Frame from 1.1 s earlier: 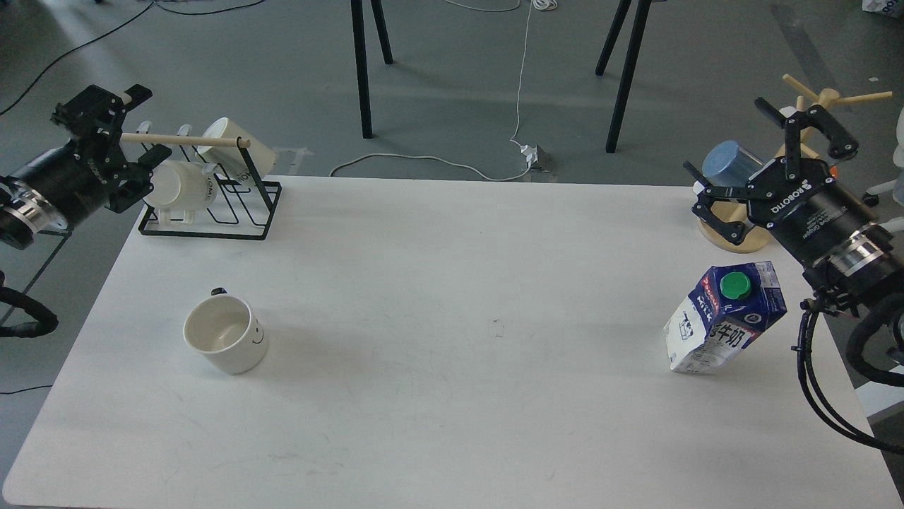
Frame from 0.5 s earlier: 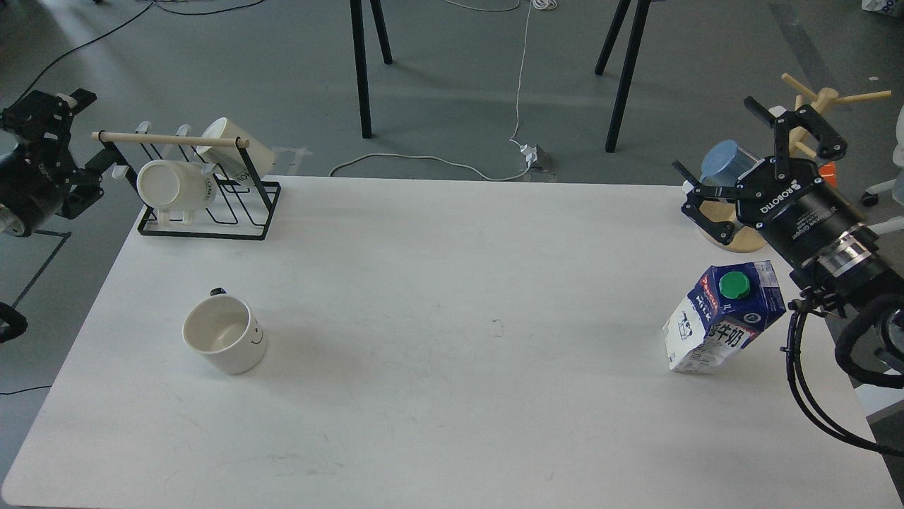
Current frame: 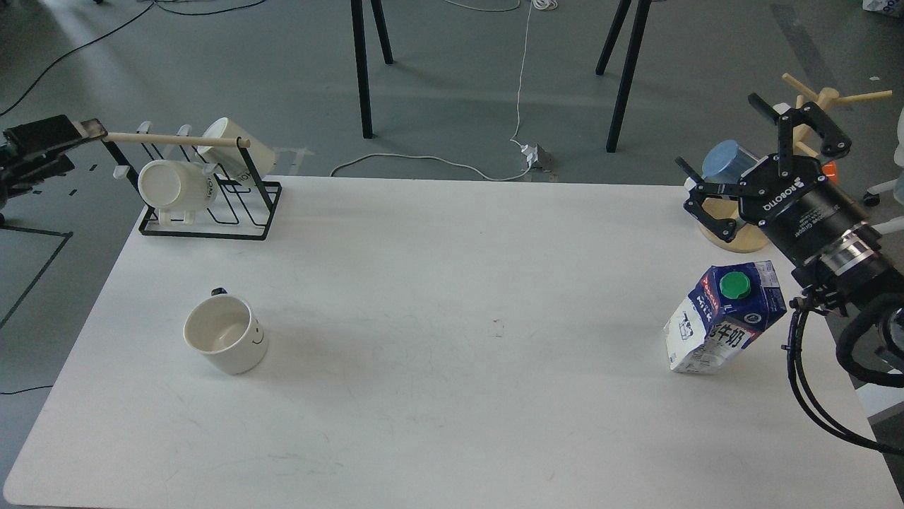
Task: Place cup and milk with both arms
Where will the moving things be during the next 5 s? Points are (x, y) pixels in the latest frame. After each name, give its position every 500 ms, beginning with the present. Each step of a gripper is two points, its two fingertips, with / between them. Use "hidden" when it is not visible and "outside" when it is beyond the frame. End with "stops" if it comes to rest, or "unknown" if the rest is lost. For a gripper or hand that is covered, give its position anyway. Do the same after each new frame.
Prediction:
white smiley mug with black handle: (226, 332) (226, 332) (226, 332) (227, 332) (231, 331) (314, 262) (445, 310) (452, 322) (489, 349) (500, 358) (500, 358)
robot's left gripper: (87, 135)/(60, 171) (152, 316)/(102, 311) (185, 330)/(137, 327) (204, 330)/(169, 330) (204, 326)/(204, 326) (282, 256)/(282, 256) (424, 297)/(424, 297) (435, 306)/(427, 303) (442, 316)/(417, 306) (336, 180)/(320, 211) (201, 134)/(229, 186)
robot's right gripper: (739, 102)/(673, 159) (740, 110)/(675, 166) (742, 114)/(677, 170) (743, 117)/(679, 172) (743, 126)/(679, 180) (752, 119)/(686, 173) (772, 99)/(700, 152) (777, 99)/(705, 152) (778, 103)/(707, 155) (875, 47)/(784, 92) outside

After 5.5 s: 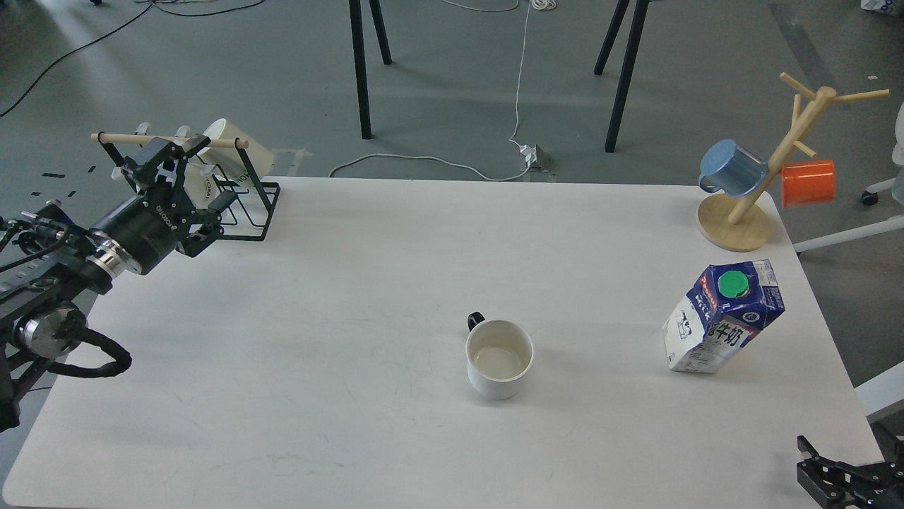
blue and white milk carton with green cap: (722, 318) (720, 318) (719, 318) (720, 316) (706, 312) (693, 309) (635, 307) (603, 328) (598, 332) stops
robot's left gripper: (203, 154)/(230, 205) (208, 171)/(233, 222) (208, 181)/(233, 231) (206, 201)/(228, 250) (203, 205)/(225, 253) (203, 208)/(225, 256) stops
robot's right gripper: (875, 433)/(806, 443) (748, 352)/(688, 365) (728, 341)/(669, 351) (725, 329)/(666, 335) (700, 312)/(661, 312) (686, 311)/(670, 311) (618, 308)/(602, 312) (594, 329)/(574, 336) (607, 338)/(555, 355) (621, 353)/(566, 372) (726, 398)/(668, 423)

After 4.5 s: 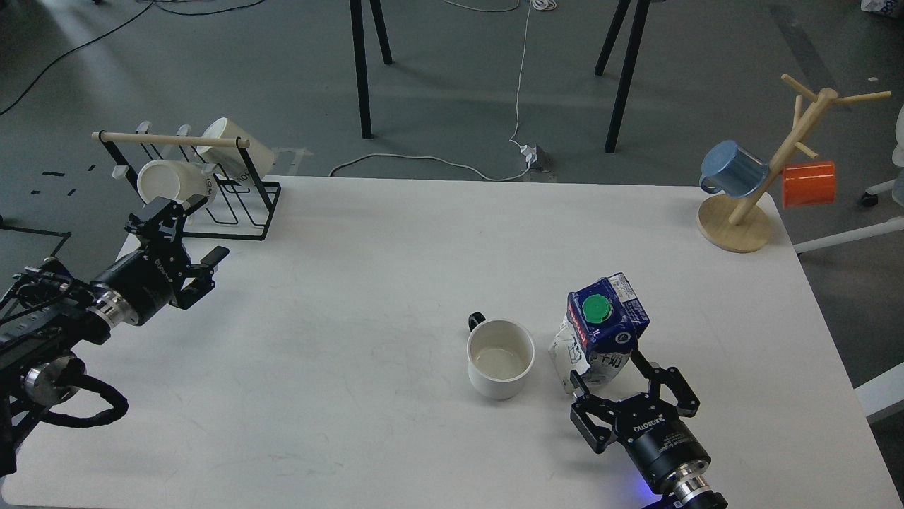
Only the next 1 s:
robot's right gripper: (621, 353)/(566, 372) (726, 398)/(668, 423) (799, 181)/(723, 213)

